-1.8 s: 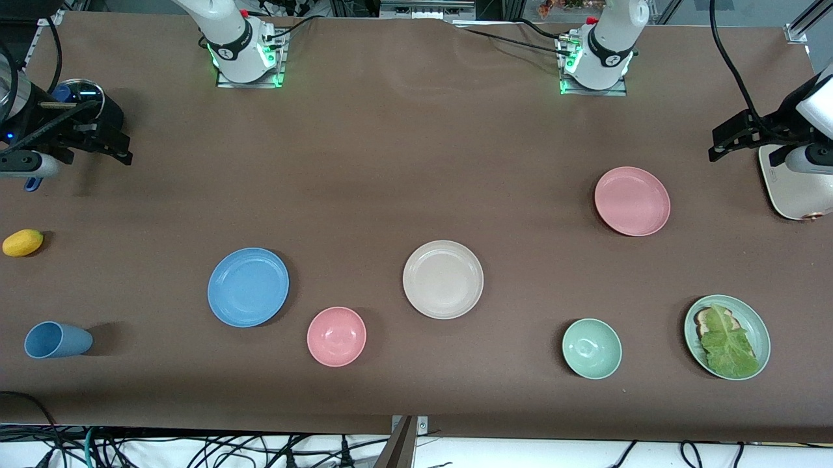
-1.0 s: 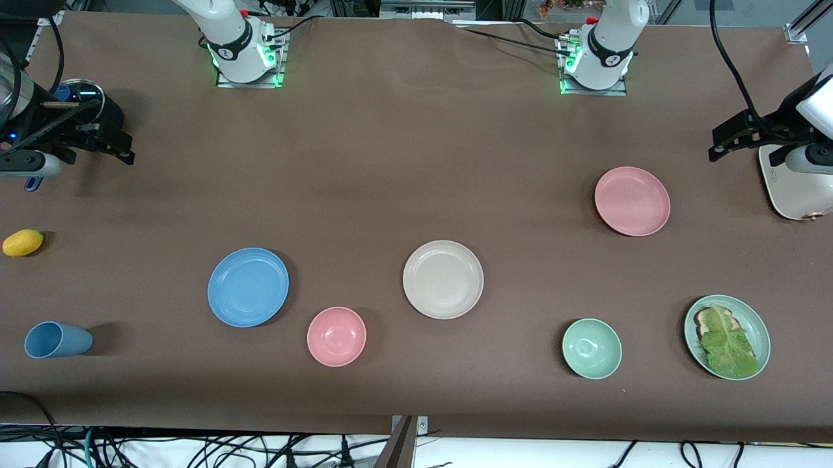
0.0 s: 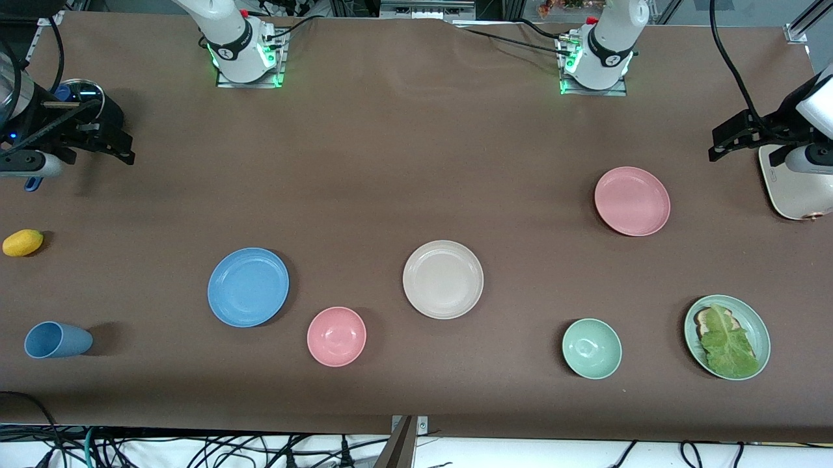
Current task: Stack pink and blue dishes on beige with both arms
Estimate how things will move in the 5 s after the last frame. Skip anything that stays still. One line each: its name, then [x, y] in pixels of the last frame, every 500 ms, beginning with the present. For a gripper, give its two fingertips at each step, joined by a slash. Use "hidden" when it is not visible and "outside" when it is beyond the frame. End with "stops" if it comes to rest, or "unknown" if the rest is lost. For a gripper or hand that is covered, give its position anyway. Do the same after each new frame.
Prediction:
pink plate: [633, 202] [633, 202] [633, 202] [633, 202] [633, 202] [633, 202] [633, 202] [632, 202] [627, 202] [625, 203] [609, 209]
robot's left gripper: [712, 155]/[768, 160] [698, 171]/[750, 176] [660, 209]/[705, 214] [649, 221]/[689, 223] [657, 201]/[692, 203] [665, 196]/[696, 199] [654, 202]/[683, 204] [646, 203]/[673, 206] [648, 204]/[663, 205] [655, 204]/[656, 204] [662, 203]/[663, 203]
robot's right gripper: [76, 160]/[129, 160] [76, 160]/[129, 160] [76, 160]/[129, 160] [76, 160]/[129, 160] [75, 160]/[128, 161] [75, 160]/[128, 161] [74, 160]/[127, 161] [97, 196]/[147, 197] [120, 223]/[166, 224] [160, 262]/[201, 260] [175, 278]/[214, 274]

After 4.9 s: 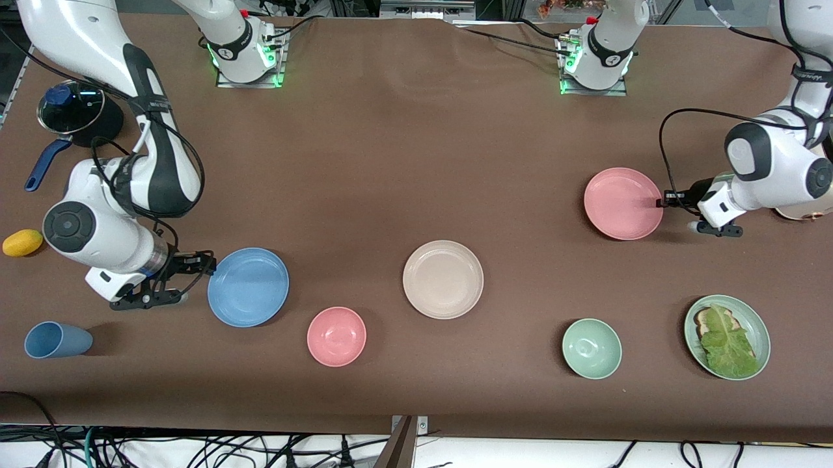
pink plate: [623, 204] [575, 219] [528, 234] [497, 250] [469, 267] [448, 278] stops
blue plate: [249, 287] [249, 287] [249, 287] [248, 287] [248, 287] [248, 283] [251, 276] [254, 275] [268, 272] [326, 264] [386, 261]
robot's left gripper: [658, 204]/[660, 204] [639, 212]/[640, 212] [568, 222]/[569, 221] [512, 243]/[514, 243] [485, 252]/[486, 252] [481, 260]/[482, 260] [471, 259]/[474, 258] [465, 265]/[484, 256] [485, 254]/[520, 244] [577, 234]/[621, 238] [654, 224]/[702, 229]
robot's right gripper: [169, 276]/[209, 272] [186, 278]/[222, 274] [188, 277]/[221, 274] [195, 279]/[222, 277] [204, 279]/[218, 278] [210, 279]/[214, 279] [211, 280]/[214, 280] [214, 278]/[216, 278] [220, 276]/[222, 276] [278, 265]/[279, 265] [350, 252]/[352, 252]

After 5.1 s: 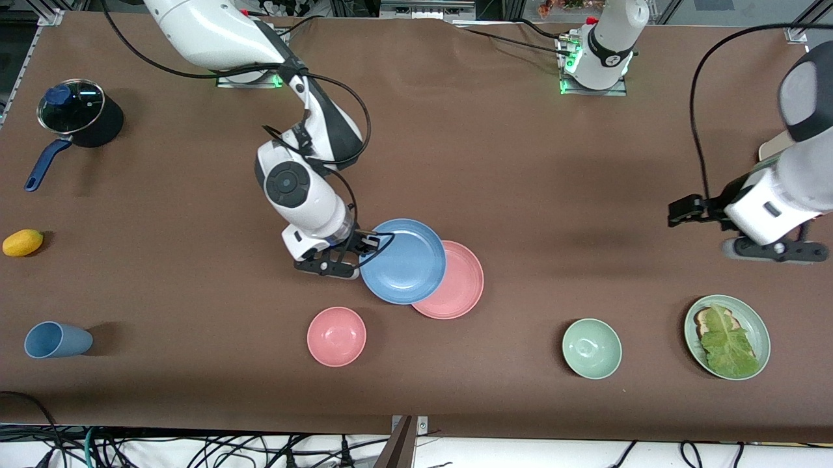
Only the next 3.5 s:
blue plate: [402, 261] [425, 271] [439, 277] stops
robot's left gripper: [672, 220]/[721, 224] [704, 172]/[756, 174] [695, 157]/[751, 163] [708, 149]/[765, 154] stops
robot's right gripper: [361, 253]/[363, 253] [394, 255]/[396, 256] [402, 264]/[404, 264] [405, 263]/[407, 264] [389, 263]/[414, 271] [343, 270]/[378, 279] [237, 259]/[279, 261] [155, 193]/[204, 191]

